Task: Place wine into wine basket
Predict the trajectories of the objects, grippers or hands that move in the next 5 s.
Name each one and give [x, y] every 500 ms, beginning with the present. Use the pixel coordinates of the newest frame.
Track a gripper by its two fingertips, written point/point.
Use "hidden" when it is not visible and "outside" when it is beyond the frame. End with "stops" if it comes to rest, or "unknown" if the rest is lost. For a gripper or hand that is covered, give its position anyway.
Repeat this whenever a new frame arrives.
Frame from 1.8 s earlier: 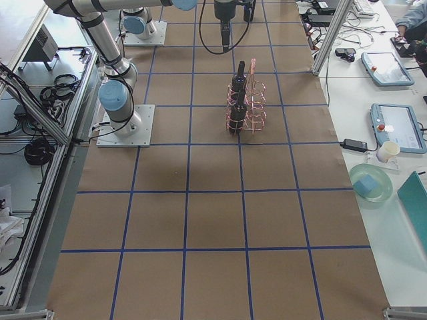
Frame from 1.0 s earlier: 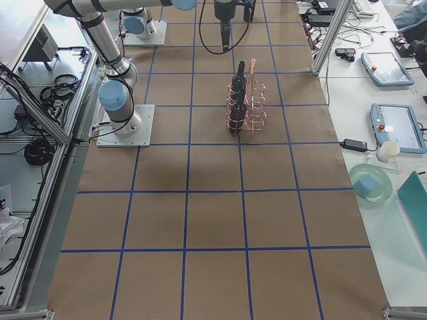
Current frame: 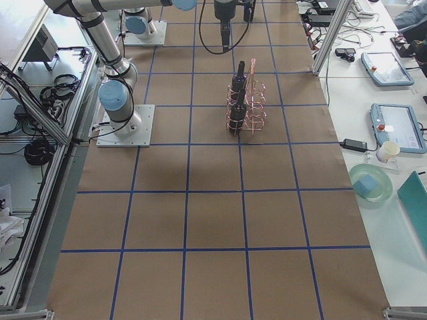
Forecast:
dark wine bottle: [249, 7] [249, 7] [249, 7] [249, 7] [249, 7] [249, 7] [249, 7] [249, 7] [250, 5] [249, 10] [239, 27]
robot's left gripper: outside outside outside outside outside outside outside outside outside outside [243, 6]/[244, 9]

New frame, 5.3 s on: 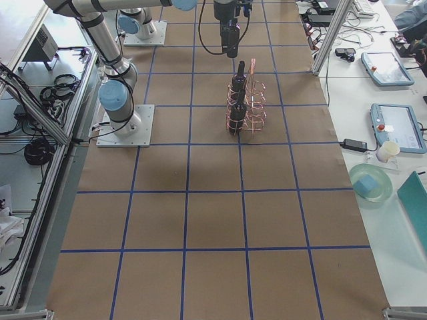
dark wine bottle: [233, 39] [226, 45] [220, 50] [218, 53] stops
robot's left gripper: [235, 21]/[236, 24] [228, 31]/[229, 34] [220, 33]/[221, 36] [219, 33]/[219, 38] [219, 23]/[220, 32] outside/[232, 8] outside stops
robot's right gripper: [225, 40]/[225, 54] [225, 40]/[225, 54] [225, 40]/[225, 54] [221, 41]/[220, 55] [221, 42]/[220, 55] [220, 42]/[220, 56] [218, 41]/[219, 55] [223, 34]/[221, 47] [226, 27]/[224, 39] stops

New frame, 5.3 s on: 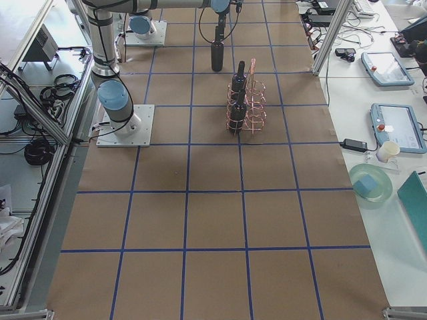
dark wine bottle: [217, 53] [217, 53] [217, 53] [217, 53] [217, 53] [216, 54] [215, 54] [218, 61] [224, 65] [230, 69] [234, 73]
robot's right gripper: [223, 29]/[222, 40] [219, 30]/[218, 40] [218, 31]/[217, 41] [218, 32]/[218, 41] [218, 36]/[218, 41] [219, 33]/[218, 37] [217, 34]/[217, 38] [215, 45]/[216, 50] [220, 47]/[221, 52] [234, 50]/[234, 55] [240, 57]/[241, 61]

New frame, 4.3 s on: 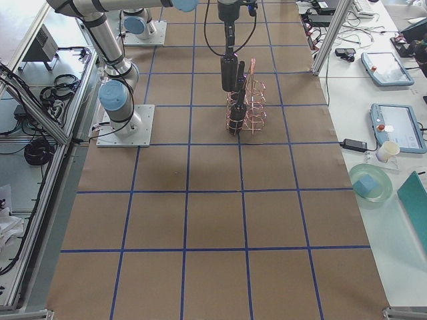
dark wine bottle: [229, 68] [233, 72] [236, 76] [240, 80] [240, 82] [239, 85] [239, 88] [238, 92] [238, 94] stops
robot's right gripper: [229, 49]/[230, 54] [239, 55]/[240, 60] [241, 59]/[242, 64] [242, 62]/[243, 67] [242, 64]/[243, 69] [242, 66]/[243, 71] [240, 71]/[241, 76] [240, 76]/[241, 81] [240, 78]/[241, 83] [241, 75]/[243, 85] [245, 68]/[248, 82]

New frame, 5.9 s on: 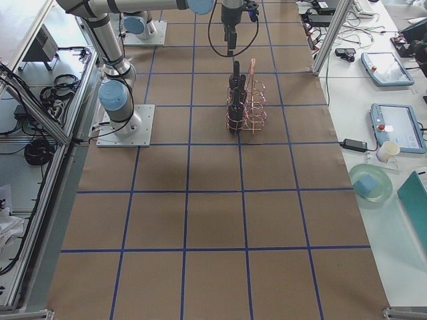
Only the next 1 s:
robot's right gripper: [226, 43]/[229, 56] [220, 37]/[224, 50] [221, 35]/[226, 49]

